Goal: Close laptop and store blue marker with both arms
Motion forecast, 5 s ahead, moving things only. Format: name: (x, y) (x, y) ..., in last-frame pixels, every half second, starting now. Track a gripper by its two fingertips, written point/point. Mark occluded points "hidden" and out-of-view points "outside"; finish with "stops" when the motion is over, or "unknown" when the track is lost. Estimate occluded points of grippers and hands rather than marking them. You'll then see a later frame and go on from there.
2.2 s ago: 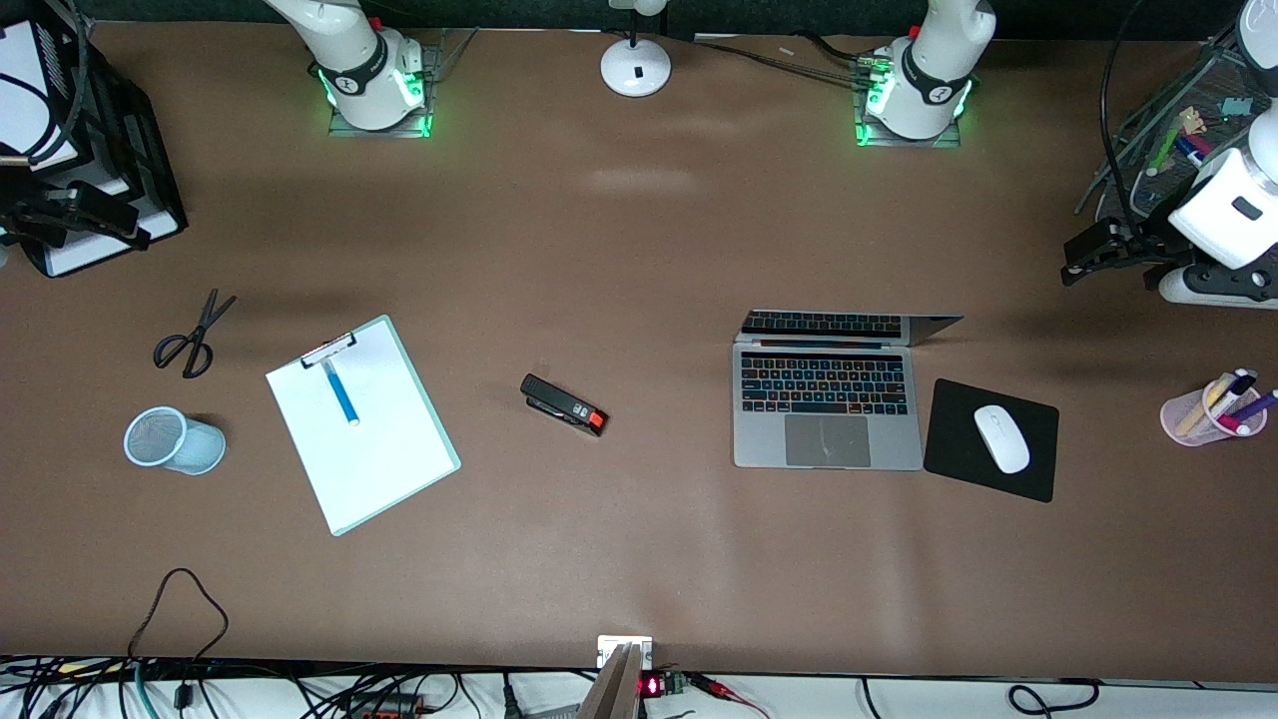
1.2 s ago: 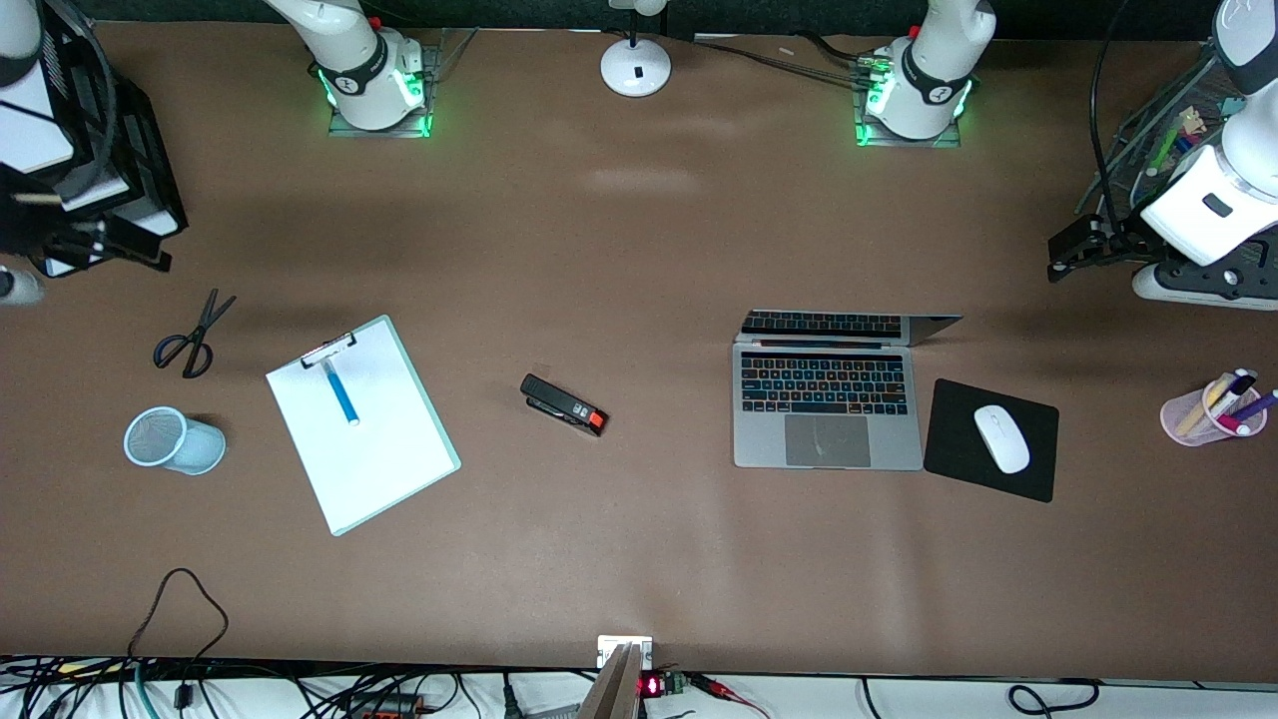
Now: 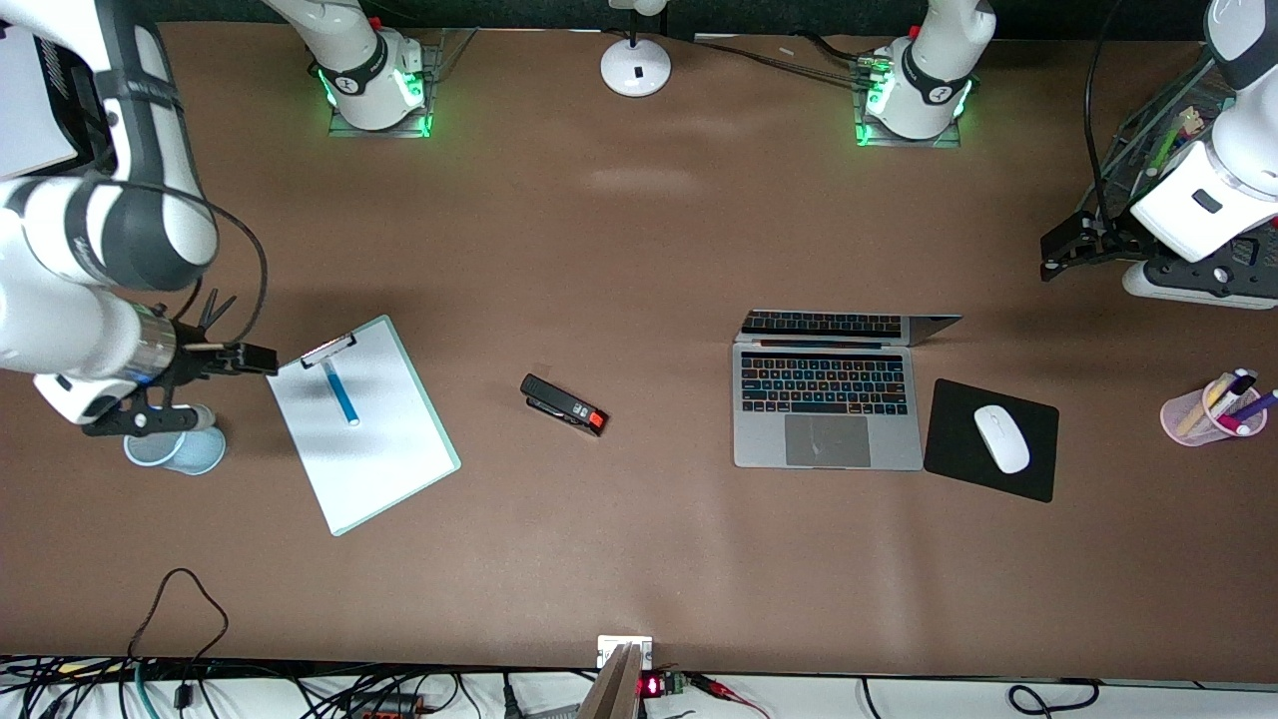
blue marker: (341, 391) (341, 391) (341, 391) (341, 391) (341, 391) (341, 391) (341, 391) (341, 391) (341, 391) (323, 399) (298, 409)
robot's left gripper: (1043, 277)/(1123, 286) (1042, 275)/(1121, 284) (1045, 272)/(1101, 279) (1068, 284)/(1069, 284) (1051, 279)/(1052, 279) (994, 257)/(995, 257) (914, 261)/(915, 261) (877, 269)/(878, 269) (852, 288)/(852, 288) (839, 322)/(840, 322) (835, 366)/(835, 366)
robot's right gripper: (209, 373)/(272, 370) (254, 411)/(312, 397) (294, 427)/(347, 406) (313, 432)/(352, 412) (325, 427)/(353, 412) (337, 423)/(361, 411) (341, 422)/(358, 413) (342, 421)/(357, 413) (345, 419)/(355, 414) (339, 430)/(348, 425) (302, 445)/(312, 439)

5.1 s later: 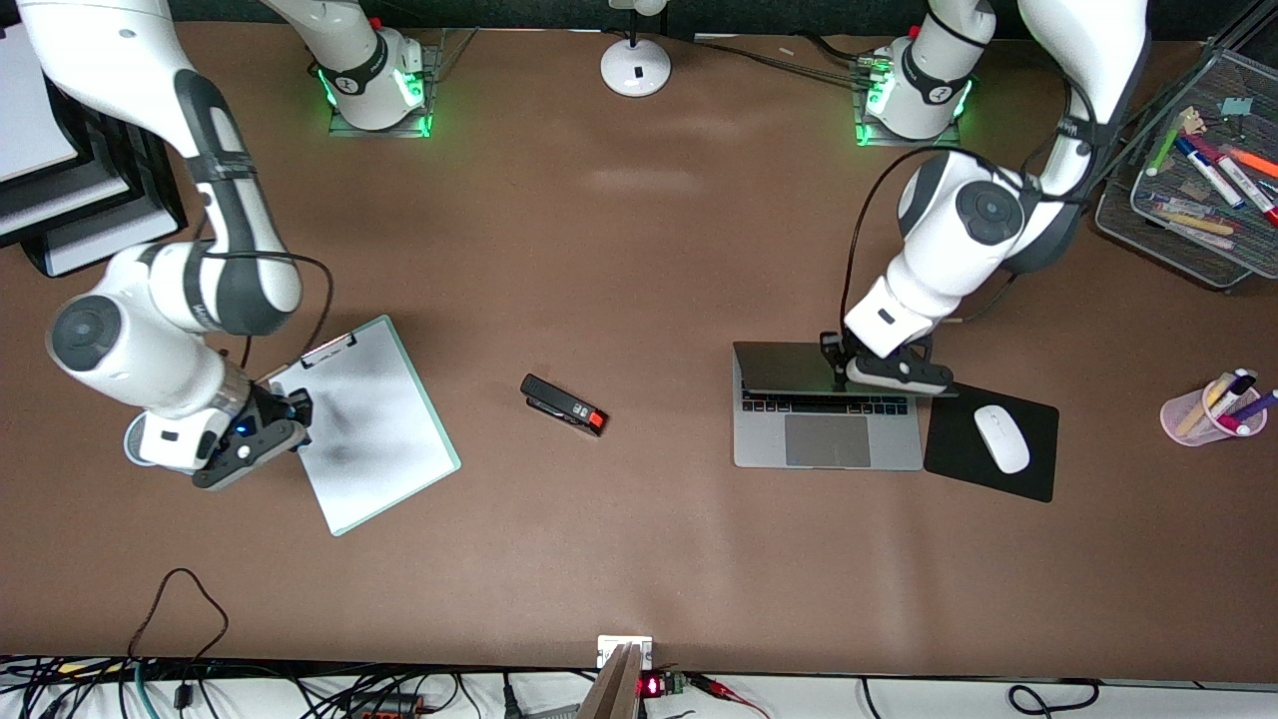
blue marker: (292, 411) (238, 429) (191, 429) (169, 417) (160, 424) (157, 430) (162, 433) (168, 438) stops
robot's left gripper: (835, 380)/(835, 380) (833, 429)/(833, 429) (828, 455)/(829, 455) (821, 463)/(821, 463) (827, 467)/(828, 467) (863, 439)/(864, 439) (909, 360)/(922, 361) (913, 317)/(975, 323) (998, 283)/(1077, 296) (1048, 281)/(1128, 291) (1056, 256)/(1137, 265)
robot's right gripper: (294, 446)/(304, 440) (246, 444)/(254, 435) (215, 437)/(220, 426) (182, 417)/(186, 405) (156, 432)/(161, 420) (156, 440)/(161, 428) (160, 437)/(165, 426) (165, 446)/(171, 436) stops

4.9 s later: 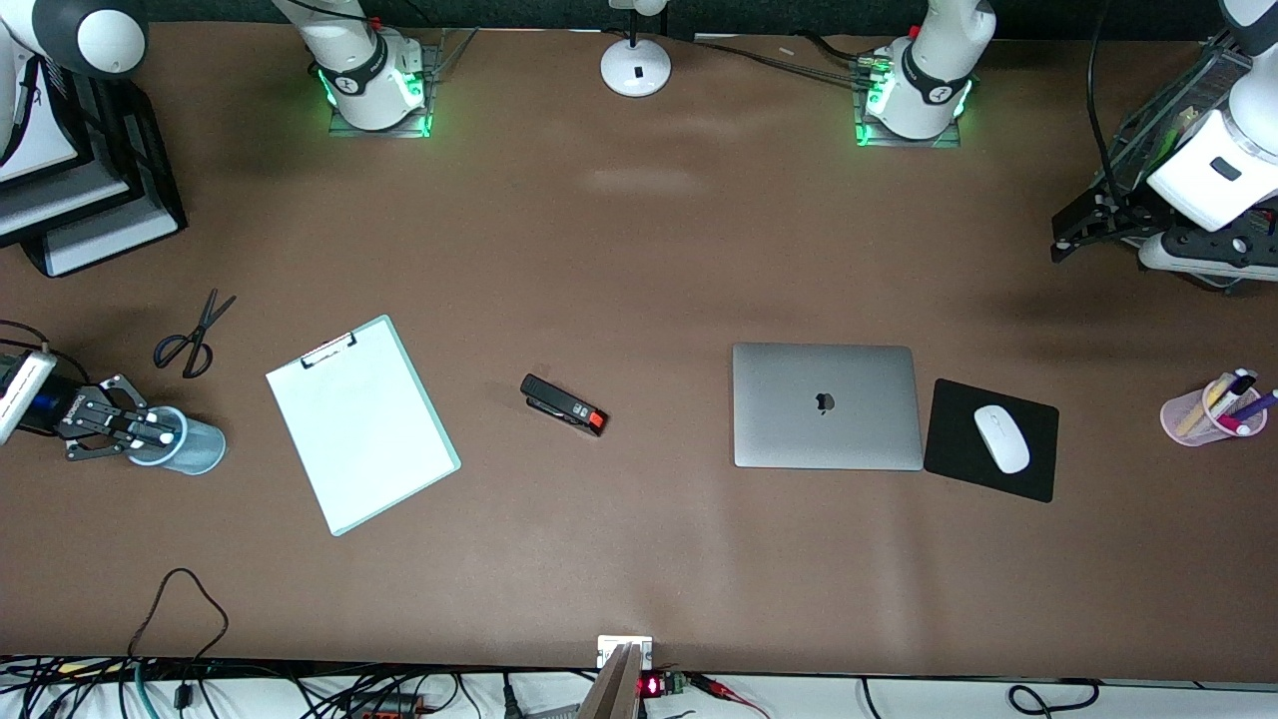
robot's right gripper: (171, 444)/(178, 433) (137, 464)/(165, 414) (95, 450)/(124, 389) (84, 447)/(114, 377) (137, 440)/(169, 371) (195, 427)/(241, 374) (201, 402)/(272, 377) (104, 330)/(179, 326) (66, 279)/(143, 277) (62, 260)/(139, 263) (68, 229)/(144, 232)

